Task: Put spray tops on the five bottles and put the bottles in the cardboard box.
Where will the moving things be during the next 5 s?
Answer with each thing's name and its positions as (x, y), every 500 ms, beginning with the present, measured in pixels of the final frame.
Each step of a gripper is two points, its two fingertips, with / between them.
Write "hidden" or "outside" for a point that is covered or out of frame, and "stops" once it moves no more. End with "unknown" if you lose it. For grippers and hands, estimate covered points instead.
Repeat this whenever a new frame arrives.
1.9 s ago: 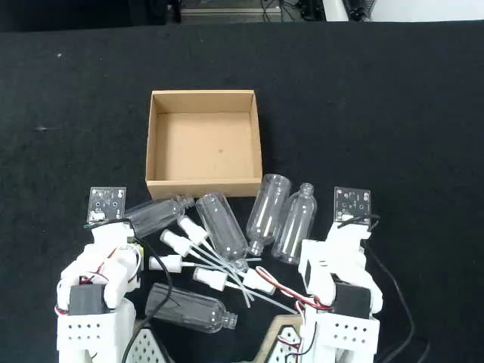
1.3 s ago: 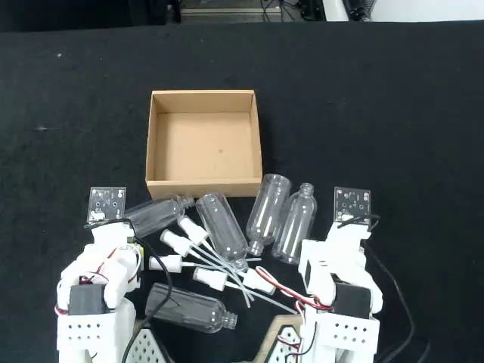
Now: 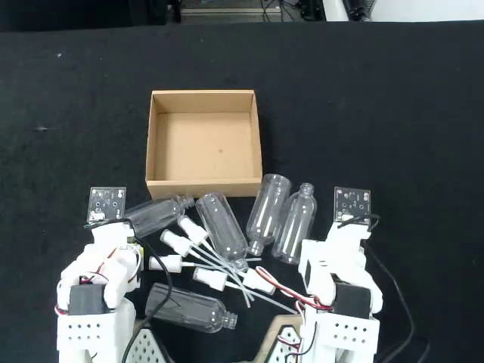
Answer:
clear plastic bottle: (153, 216) (152, 216) (149, 209) (149, 209) (149, 209) (150, 212) (151, 217) (153, 222) (131, 220) (109, 219) (88, 217)
left gripper: (127, 246)/(136, 250) (124, 245)/(133, 250) (53, 201)/(67, 212) (88, 207)/(117, 233) (116, 200)/(138, 229) (128, 201)/(145, 234) (129, 209)/(146, 247) (130, 216)/(148, 261) (109, 216)/(125, 255) (88, 216)/(101, 249) (67, 216)/(77, 244)
right gripper: (330, 246)/(337, 247) (330, 246)/(337, 247) (355, 221)/(365, 221) (338, 237)/(348, 235) (308, 239)/(317, 235) (295, 239)/(302, 235) stops

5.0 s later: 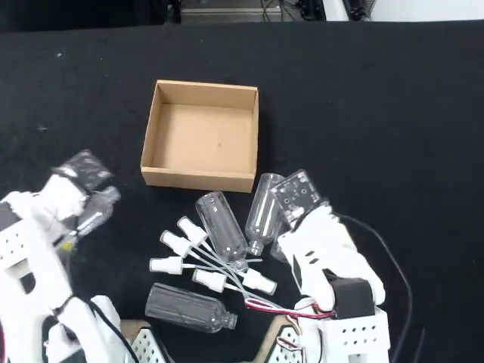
cardboard box: (201, 136) (201, 136) (201, 136) (200, 136) (208, 142) (216, 146) (222, 146) (222, 146) (222, 146) (215, 146) (219, 155)
clear plastic bottle: (88, 217) (44, 222) (39, 225) (39, 225) (39, 225) (39, 225) (43, 226) (50, 232) stops
clear plastic bottle: (223, 230) (223, 230) (223, 230) (223, 230) (223, 231) (223, 233) (222, 235) (222, 235) (222, 235) (222, 235) (228, 246)
clear plastic bottle: (265, 212) (265, 212) (265, 212) (264, 213) (268, 214) (272, 215) (275, 215) (275, 215) (275, 215) (275, 215) (284, 217)
clear plastic bottle: (295, 225) (295, 225) (295, 225) (295, 225) (298, 227) (301, 229) (304, 232) (304, 232) (304, 232) (304, 232) (309, 236)
white spray top: (244, 275) (244, 275) (244, 275) (244, 275) (244, 275) (244, 276) (244, 278) (244, 278) (244, 278) (244, 278) (247, 288)
left gripper: (67, 216)/(77, 244) (26, 227)/(48, 247) (23, 231)/(50, 248) (23, 231)/(50, 248) (23, 231)/(50, 248) (23, 231)/(50, 248) (26, 233)/(57, 248) (32, 218)/(57, 228) (38, 220)/(66, 230) stops
right gripper: (293, 240)/(301, 237) (302, 198)/(316, 194) (251, 165)/(277, 160) (248, 166)/(272, 162) (260, 162)/(274, 159) (269, 161)/(276, 159) (268, 159)/(280, 156) (277, 150)/(301, 150) (275, 151)/(296, 153) (271, 133)/(278, 132) (268, 129)/(275, 126)

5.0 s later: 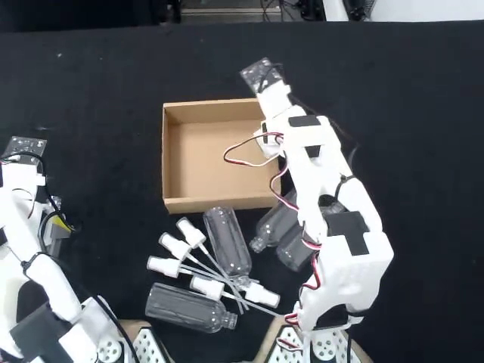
clear plastic bottle: (51, 231) (51, 230) (50, 229) (51, 228) (53, 227) (31, 229) (15, 236) (16, 237) (17, 237) (14, 238) (20, 244)
left gripper: (41, 219)/(70, 229) (39, 217)/(67, 231) (37, 215)/(65, 232) (39, 213)/(67, 232) (42, 211)/(69, 231) (22, 214)/(49, 235) (5, 223)/(35, 243) (7, 221)/(41, 242) (8, 219)/(43, 241) (5, 227)/(33, 248) (11, 231)/(40, 256)
right gripper: (268, 129)/(275, 126) (273, 129)/(286, 124) (277, 130)/(296, 123) (282, 154)/(301, 146) (287, 185)/(306, 175) (289, 204)/(308, 193) (278, 210)/(296, 197) (275, 212)/(293, 198) (275, 213)/(293, 200) (275, 213)/(293, 200) (231, 248)/(244, 230)

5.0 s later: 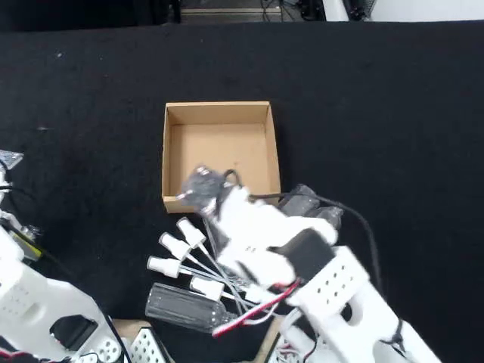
clear plastic bottle: (20, 244) hidden hidden hidden hidden hidden hidden (31, 186) (88, 163) (126, 162) (164, 161)
white spray top: (185, 271) hidden hidden hidden hidden hidden hidden (172, 88) (179, 48) (163, 46) (147, 44)
white spray top: (226, 294) hidden hidden hidden hidden hidden (221, 305) stops
white spray top: (247, 288) (247, 288) (247, 288) (248, 287) (248, 286) (249, 286) hidden (262, 277) stops
clear plastic bottle: (189, 309) (189, 309) (190, 310) (191, 313) (192, 315) (193, 319) stops
left gripper: (11, 231)/(40, 256) outside outside outside outside outside outside (16, 166)/(47, 166) (57, 142)/(102, 133) (101, 138)/(146, 137) (145, 133)/(189, 141)
right gripper: (231, 248)/(244, 230) (187, 260)/(198, 238) (161, 268)/(171, 246) (162, 270)/(170, 251) (163, 271)/(170, 256) (154, 244)/(162, 231) (138, 167)/(155, 146) (144, 71)/(174, 49) (150, 6)/(187, 0) (133, 3)/(171, 0) (115, 0)/(155, 0)

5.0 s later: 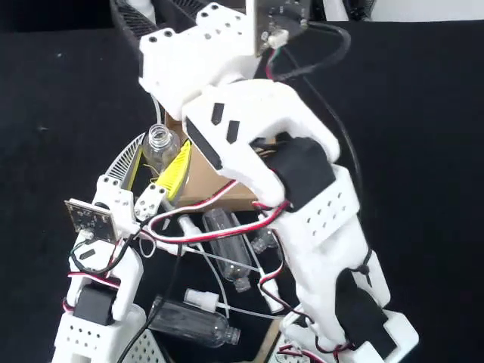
clear plastic bottle: (164, 161) (163, 162) (164, 163) (166, 163) (165, 160) (177, 127) (175, 114) (177, 115) (180, 118) stops
white spray top: (147, 44) (140, 60) (157, 101) (160, 135) (159, 137) (172, 99) (170, 87) (173, 90) (176, 96) (177, 97) (180, 99)
left gripper: (145, 133)/(189, 141) (145, 133)/(188, 142) (146, 134)/(189, 143) (148, 137)/(190, 144) (146, 134)/(190, 141) (158, 99)/(201, 105) (157, 89)/(196, 93) (161, 92)/(197, 94) (164, 96)/(198, 99) (164, 98)/(199, 100) (166, 98)/(209, 105)
right gripper: (115, 0)/(155, 0) (108, 28)/(141, 17) (142, 77)/(176, 63) (196, 101)/(245, 77) (311, 157)/(351, 149) (324, 167)/(359, 175) (320, 162)/(354, 180) stops

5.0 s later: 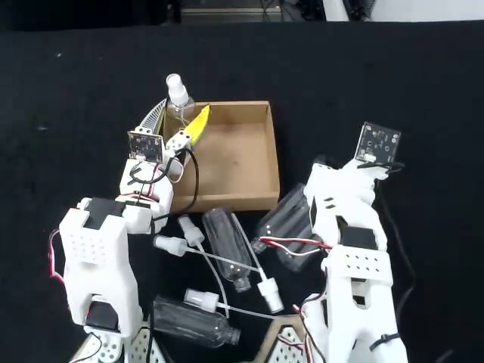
clear plastic bottle: (192, 322) (192, 322) (192, 322) (192, 322) (192, 322) (196, 325) (202, 333) (204, 335) (205, 335) (210, 333) (214, 330)
left gripper: (166, 98)/(209, 105) (165, 96)/(209, 103) (160, 103)/(206, 111) (150, 125)/(198, 132) (147, 171)/(195, 181) (164, 244)/(190, 268) (185, 290)/(190, 322) (188, 301)/(187, 336) (188, 308)/(185, 345) (194, 309)/(190, 346) (198, 306)/(194, 343)
right gripper: (319, 160)/(354, 180) (319, 160)/(354, 180) (319, 160)/(354, 180) (319, 160)/(354, 180) (319, 161)/(353, 181) (330, 164)/(362, 184) (353, 171)/(383, 193) (364, 174)/(392, 197) stops

